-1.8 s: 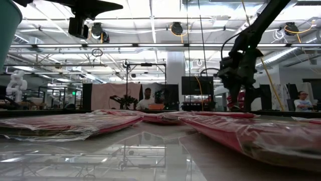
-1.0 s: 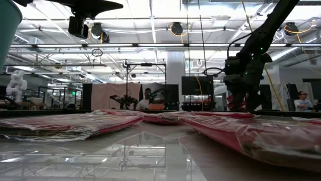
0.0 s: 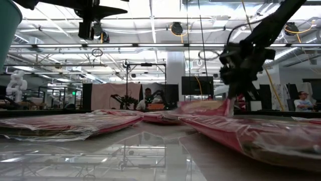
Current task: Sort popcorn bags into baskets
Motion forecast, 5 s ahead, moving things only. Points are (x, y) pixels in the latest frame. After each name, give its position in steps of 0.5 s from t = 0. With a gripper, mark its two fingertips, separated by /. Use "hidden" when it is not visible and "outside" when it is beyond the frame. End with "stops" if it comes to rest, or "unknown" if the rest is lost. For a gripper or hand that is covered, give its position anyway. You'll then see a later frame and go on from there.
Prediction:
red popcorn bag: (205, 109) (206, 112) (207, 115) (205, 115) (202, 115) (197, 114) (188, 113) stops
robot's left gripper: (128, 11)/(129, 0) (132, 15)/(134, 5) (133, 14)/(134, 4) (132, 15)/(133, 4) (131, 17)/(133, 7) (131, 19)/(133, 9) (132, 18)/(133, 8) (135, 18)/(137, 8) (162, 44)/(165, 35) (168, 97)/(173, 92) (168, 110)/(173, 106)
robot's right gripper: (228, 95)/(228, 95) (225, 82)/(225, 82) (219, 106)/(229, 112) (210, 106)/(216, 111) (213, 113)/(216, 116) (216, 118)/(216, 119) (214, 102)/(214, 102) (214, 93)/(214, 94) (227, 81)/(240, 94) (228, 106)/(246, 117) (219, 108)/(233, 120)

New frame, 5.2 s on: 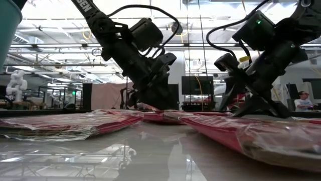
red popcorn bag: (187, 113) (181, 110) (174, 103) (170, 96) (170, 96) (165, 86) (155, 56) (135, 17) (121, 14) (118, 17) (131, 17)
robot's left gripper: (168, 110)/(173, 106) (167, 81)/(172, 74) (151, 62)/(154, 55) (157, 66)/(162, 49) (161, 94)/(164, 78) (165, 86)/(165, 85) (155, 45)/(155, 44) (130, 17)/(130, 15) (116, 12)/(115, 10) (114, 15)/(113, 11) (120, 13)/(120, 1)
robot's right gripper: (219, 112)/(228, 119) (211, 105)/(211, 105) (202, 93)/(202, 93) (196, 78)/(196, 78) (195, 77)/(195, 77) (195, 78)/(195, 78) (204, 46)/(205, 55) outside outside/(150, 17) (134, 7)/(135, 12) (145, 9)/(145, 10)

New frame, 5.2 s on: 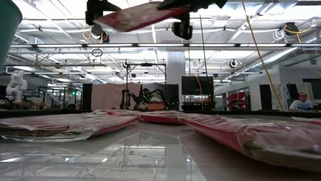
red popcorn bag: (140, 16) (166, 4) (177, 2) (181, 7) hidden hidden hidden hidden hidden hidden hidden
robot's left gripper: (121, 11)/outside (120, 9)/outside (138, 1)/outside (136, 3)/outside (138, 11)/outside (140, 8)/outside (130, 2)/outside (128, 0)/outside outside outside outside
robot's right gripper: (161, 9)/(161, 10) (182, 1)/(182, 2) outside outside/(190, 1) outside outside outside outside outside outside outside

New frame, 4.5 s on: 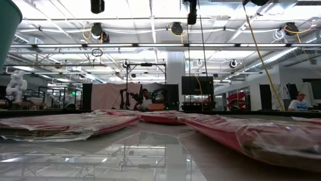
teal plastic basket: (7, 30) (7, 30) (7, 30) (7, 30) (10, 41) (12, 52) (13, 56) stops
robot's left gripper: outside outside outside outside outside outside outside outside outside outside (42, 9)/outside
robot's right gripper: outside outside outside outside outside outside outside outside outside outside/(164, 13) (173, 32)/(178, 41)

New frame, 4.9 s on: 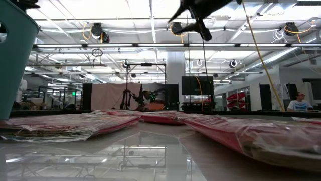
red popcorn bag: (150, 114) (150, 114) (150, 114) (150, 114) (150, 114) (150, 114) (151, 109) (153, 100) (154, 89) (149, 81) (134, 65)
robot's left gripper: (38, 5)/outside (62, 17)/(65, 3) (92, 27)/(97, 15) (102, 39)/(108, 28) (103, 40)/(108, 29) (103, 39)/(108, 28) (103, 40)/(108, 28) (101, 47)/(107, 37) (106, 56)/(114, 45) (125, 63)/(131, 48) (125, 59)/(125, 40)
robot's right gripper: (169, 24)/(174, 34) (176, 54)/(181, 62) (174, 85)/(182, 95) (169, 102)/(174, 109) (166, 111)/(173, 114) (165, 114)/(170, 118) (162, 110)/(162, 110) (162, 87)/(162, 87) (164, 68)/(164, 68) (159, 61)/(159, 61) (149, 47)/(149, 47)

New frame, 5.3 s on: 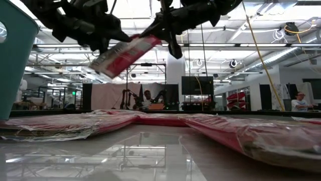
red popcorn bag: (125, 55) (122, 32) (125, 34) (129, 35) (123, 31) (119, 27) (119, 27) (121, 28) (135, 20) (152, 7) hidden
robot's left gripper: (131, 59)/(130, 40) (130, 27)/(130, 25) (134, 15)/(134, 14) (134, 36)/(135, 36) (128, 32)/(129, 33) (126, 30)/(127, 31) (125, 31)/(125, 33) (123, 31)/(124, 34) (111, 16)/(119, 18) (120, 4)/outside outside
robot's right gripper: (140, 36)/(140, 36) (145, 18)/(145, 18) (170, 17)/(173, 25) (162, 9)/(166, 20) (148, 9)/(149, 21) (136, 15)/(135, 26) (131, 22)/(131, 27) (135, 29)/(135, 29) (144, 19)/(144, 20) outside outside

